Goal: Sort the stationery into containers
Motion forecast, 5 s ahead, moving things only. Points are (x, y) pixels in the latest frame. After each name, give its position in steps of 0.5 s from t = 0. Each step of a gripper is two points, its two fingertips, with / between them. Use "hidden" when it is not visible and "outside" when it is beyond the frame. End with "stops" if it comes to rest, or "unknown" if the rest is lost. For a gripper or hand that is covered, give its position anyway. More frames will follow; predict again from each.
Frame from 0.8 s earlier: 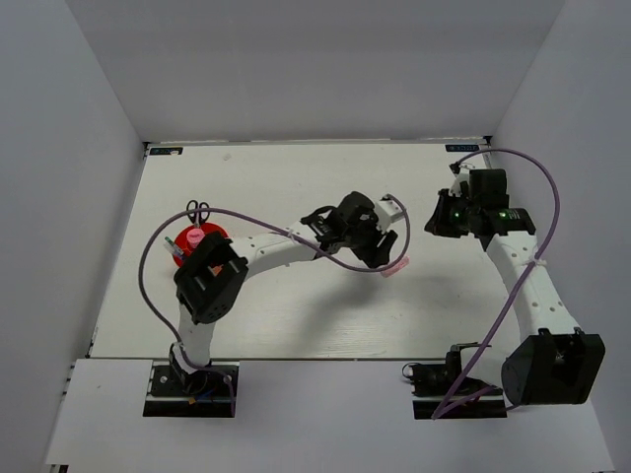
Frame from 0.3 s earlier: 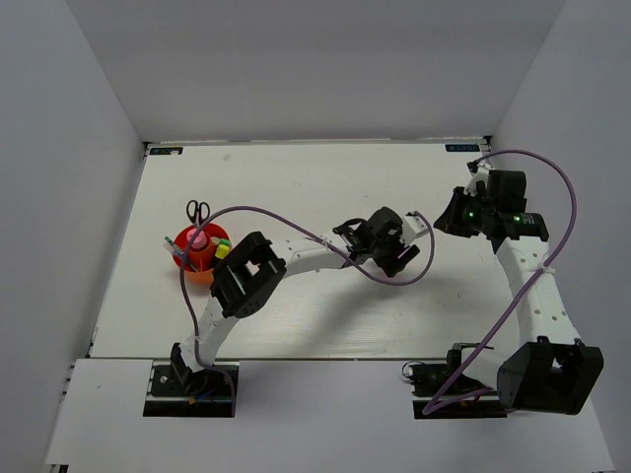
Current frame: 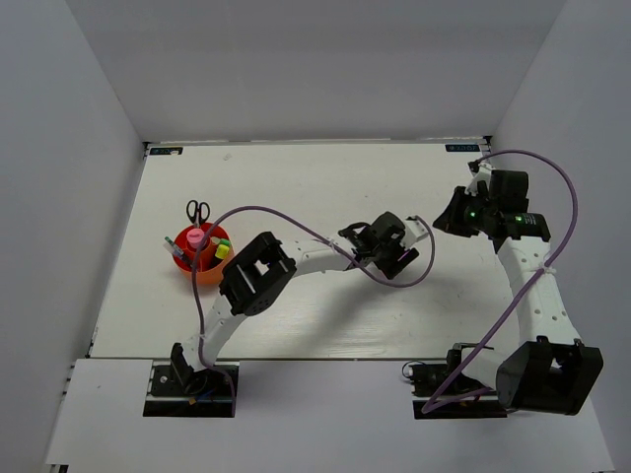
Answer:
pink highlighter: hidden hidden hidden hidden hidden hidden hidden (219, 206) (215, 204) (233, 207) (292, 230)
robot's left gripper: (389, 252)/(402, 270) (393, 255)/(405, 273) (395, 263)/(399, 269) (368, 270)/(372, 276) (313, 215)/(320, 220) (235, 204)/(244, 204) (221, 206)/(230, 206) (219, 208)/(227, 208) (211, 204)/(218, 204) (220, 198)/(227, 197) (295, 225)/(300, 229)
robot's right gripper: (435, 223)/(435, 223) (435, 223)/(435, 223) (436, 222)/(436, 222) (425, 223)/(440, 226) (422, 230)/(422, 230) (418, 232)/(418, 232) (410, 234)/(410, 234) (405, 236)/(405, 236) (404, 236)/(404, 236) (390, 242)/(393, 240) (332, 212)/(337, 212)

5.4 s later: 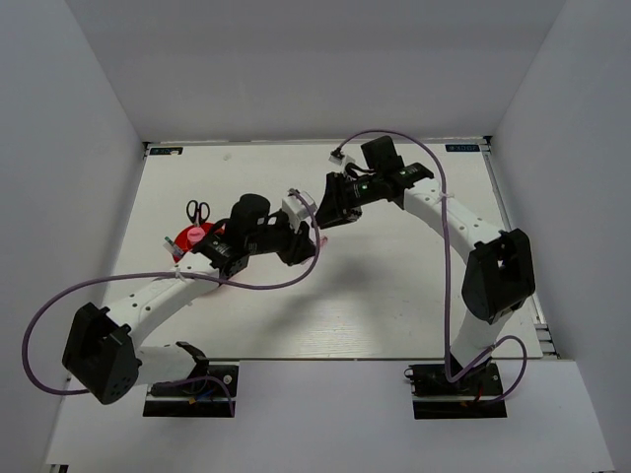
pink highlighter: (314, 249) (307, 238) (309, 235) (311, 230) (313, 229) (312, 230) (301, 232) (263, 223) (227, 220) (217, 223) (215, 236)
robot's left gripper: (314, 244)/(318, 250) (304, 236)/(309, 242) (305, 234)/(311, 240) (310, 232)/(315, 239) (311, 233)/(316, 239) (300, 224)/(319, 244) (262, 214)/(289, 236) (200, 253)/(215, 256) (175, 266)/(197, 266) (167, 268)/(190, 267) (167, 268)/(197, 268)
robot's right gripper: (312, 224)/(319, 226) (312, 228)/(320, 230) (311, 231)/(318, 233) (309, 228)/(312, 229) (311, 229)/(312, 230) (310, 230)/(311, 230) (305, 220)/(306, 220) (259, 215)/(261, 214) (228, 213)/(229, 212) (217, 217)/(218, 215) (212, 230)/(216, 222)

